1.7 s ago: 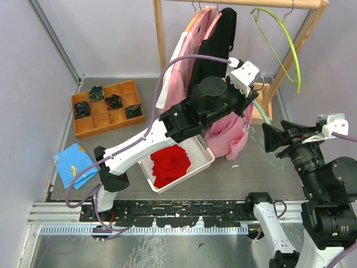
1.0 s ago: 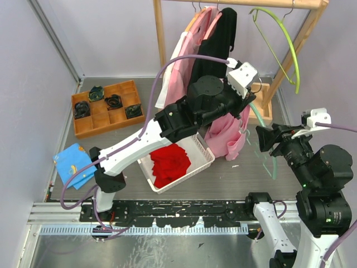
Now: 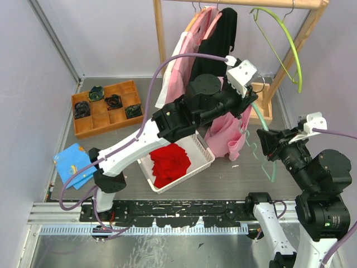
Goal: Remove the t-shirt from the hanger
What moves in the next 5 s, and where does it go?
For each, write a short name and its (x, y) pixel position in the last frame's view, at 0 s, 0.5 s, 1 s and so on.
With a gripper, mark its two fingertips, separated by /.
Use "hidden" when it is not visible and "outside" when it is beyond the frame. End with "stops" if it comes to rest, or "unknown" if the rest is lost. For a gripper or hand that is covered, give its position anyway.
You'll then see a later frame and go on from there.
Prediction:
pink t-shirt: (227, 127) (231, 125) (231, 124) (230, 125) (230, 125) (228, 122) (221, 120) (220, 120) (206, 106) (184, 94) (152, 101)
mint green hanger: (259, 128) (261, 129) (262, 130) (262, 130) (262, 130) (262, 128) (263, 123) (284, 122) (281, 123) (279, 123) (276, 124)
robot's left gripper: (256, 93)/(258, 95) (242, 85)/(256, 98) (231, 104)/(244, 118) (244, 106)/(251, 114) (247, 105)/(247, 105) (234, 78)/(234, 78) (220, 71)/(220, 71) (217, 81)/(217, 81) (191, 51)/(191, 51) (166, 39)/(166, 39) (130, 26)/(130, 26)
robot's right gripper: (260, 127)/(263, 126) (263, 128)/(267, 128) (265, 129)/(269, 129) (265, 129)/(268, 129) (265, 129)/(268, 129) (268, 132)/(271, 131) (274, 136)/(278, 136) (292, 134)/(296, 135) (289, 133)/(293, 133) (287, 133)/(291, 133) (284, 132)/(288, 132)

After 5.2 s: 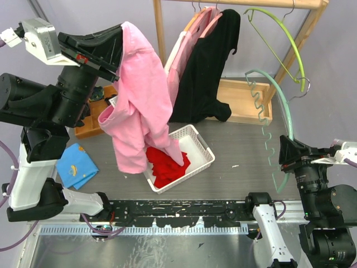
pink t-shirt: (139, 104) (160, 110) (174, 121) (178, 138) (181, 145) (182, 147) stops
mint green hanger: (276, 124) (275, 124) (272, 124) (265, 124) (261, 123) (260, 122) (258, 119) (260, 111) (263, 94) (264, 72) (265, 51)
robot's left gripper: (126, 24)/(126, 24) (150, 33)/(150, 33) (176, 74)/(176, 74) (169, 112)/(169, 112) (167, 135)/(167, 135) (161, 157)/(161, 157) (155, 162)/(155, 162) (144, 156)/(151, 158) (130, 150)/(144, 154) (125, 144)/(146, 150) (124, 144)/(144, 149)
robot's right gripper: (284, 132)/(288, 132) (283, 132)/(286, 132) (281, 131)/(284, 131) (274, 130)/(278, 130) (271, 128)/(274, 128) (268, 126)/(271, 127) (267, 124)/(270, 125) (268, 115)/(271, 115) (270, 93)/(274, 93) (271, 68)/(274, 69) (273, 53)/(277, 53)

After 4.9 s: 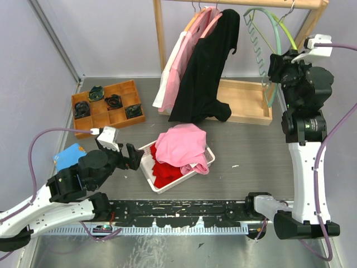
mint green hanger: (266, 51) (262, 47) (258, 47) (261, 46) (264, 45) (266, 47) (266, 48) (264, 48) (262, 47) (260, 46) (258, 46)
black printed t-shirt: (205, 74) (205, 74) (205, 74) (205, 74) (205, 74) (205, 74) (205, 74) (207, 75) (209, 76) (211, 77) (213, 77)
pink hanger: (212, 32) (212, 32) (212, 32) (212, 32) (212, 32) (212, 32) (212, 32) (214, 33) (216, 33) (218, 33) (220, 33)
robot's left gripper: (124, 144)/(144, 149) (123, 144)/(143, 149) (122, 143)/(142, 148) (122, 139)/(143, 144) (124, 135)/(144, 141) (123, 135)/(144, 141) (118, 134)/(139, 140) stops
robot's right gripper: (274, 54)/(277, 54) (269, 45)/(272, 45) (265, 46)/(268, 46) (273, 42)/(291, 45) (257, 44)/(272, 46) (198, 53)/(214, 53) (190, 51)/(206, 54) (189, 53)/(204, 56) (205, 52)/(219, 56) (213, 48)/(218, 49) (215, 48)/(219, 49)

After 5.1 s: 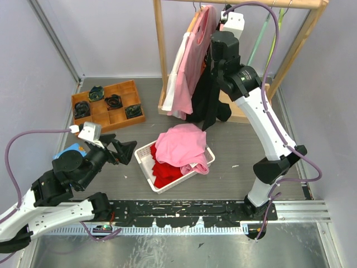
black printed t-shirt: (213, 77) (215, 78) (218, 79) (220, 79) (221, 79) (228, 80) (232, 84) (239, 85) (248, 83) (268, 81) (257, 99)
pink hanger: (221, 33) (225, 34) (230, 35) (235, 36) (236, 36) (243, 39) (245, 43) (252, 45) (264, 46) (294, 35) (274, 57)
robot's left gripper: (117, 134)/(137, 140) (119, 133)/(139, 139) (119, 133)/(140, 139) (119, 133)/(139, 139) (121, 133)/(141, 139) (126, 130)/(146, 136) (128, 129)/(149, 135) (130, 125)/(151, 133) (139, 118)/(160, 127) (150, 111)/(171, 121) (160, 102)/(181, 113)
robot's right gripper: (216, 47)/(220, 48) (221, 45)/(226, 46) (228, 45)/(236, 47) (233, 46)/(238, 46) (232, 43)/(237, 44) (242, 39)/(247, 40) (246, 41)/(251, 41) (249, 63)/(254, 63) (268, 61)/(273, 61) (299, 53)/(304, 53) (279, 78)/(284, 78)

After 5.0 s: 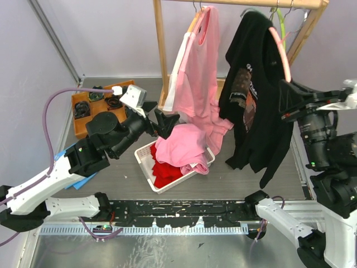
black printed t-shirt: (258, 98) (243, 123) (241, 132) (242, 134) (243, 135) (244, 136) (245, 137) (245, 138) stops
pink hanger: (275, 56) (255, 90) (249, 99) (250, 100) (250, 102) (251, 103) (251, 104) stops
robot's left gripper: (159, 103)/(180, 114) (184, 92)/(205, 105) (206, 89)/(227, 102) (219, 84)/(241, 96) (228, 87)/(236, 92) (239, 90)/(239, 90) (237, 102)/(249, 118) (231, 89)/(249, 111) (242, 80)/(259, 99) (245, 82)/(254, 90) (247, 86)/(256, 94)
robot's right gripper: (281, 77)/(286, 77) (261, 102)/(266, 102) (256, 112)/(260, 112) (258, 117)/(262, 116) (257, 118)/(261, 117) (259, 117)/(263, 116) (258, 118)/(262, 117) (258, 118)/(262, 118) (257, 121)/(261, 120) stops

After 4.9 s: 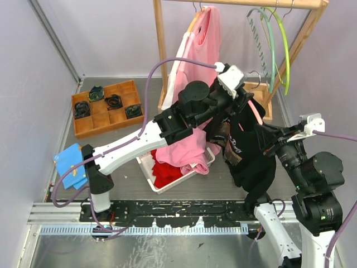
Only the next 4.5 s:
black printed t-shirt: (245, 140) (245, 140) (237, 134) (226, 126) (224, 124) (222, 118) (222, 119) (223, 120) stops
pink hanger: (249, 107) (249, 107) (238, 98) (223, 87) (219, 83) (220, 77) (221, 80) stops
robot's left gripper: (246, 85)/(255, 94) (254, 90)/(254, 90) (238, 83)/(238, 83) (219, 64)/(219, 64) (216, 61)/(216, 61) (211, 49)/(211, 49) (212, 51)/(212, 51) (214, 55)/(214, 55) (214, 54)/(214, 54) (212, 52)/(212, 52)
robot's right gripper: (256, 122)/(260, 121) (257, 122)/(261, 121) (251, 122)/(267, 119) (245, 133)/(261, 130) (248, 142)/(253, 141) (249, 144)/(249, 144) (249, 148)/(258, 146) (252, 143)/(261, 141) (252, 141)/(256, 140) (254, 140)/(257, 140)

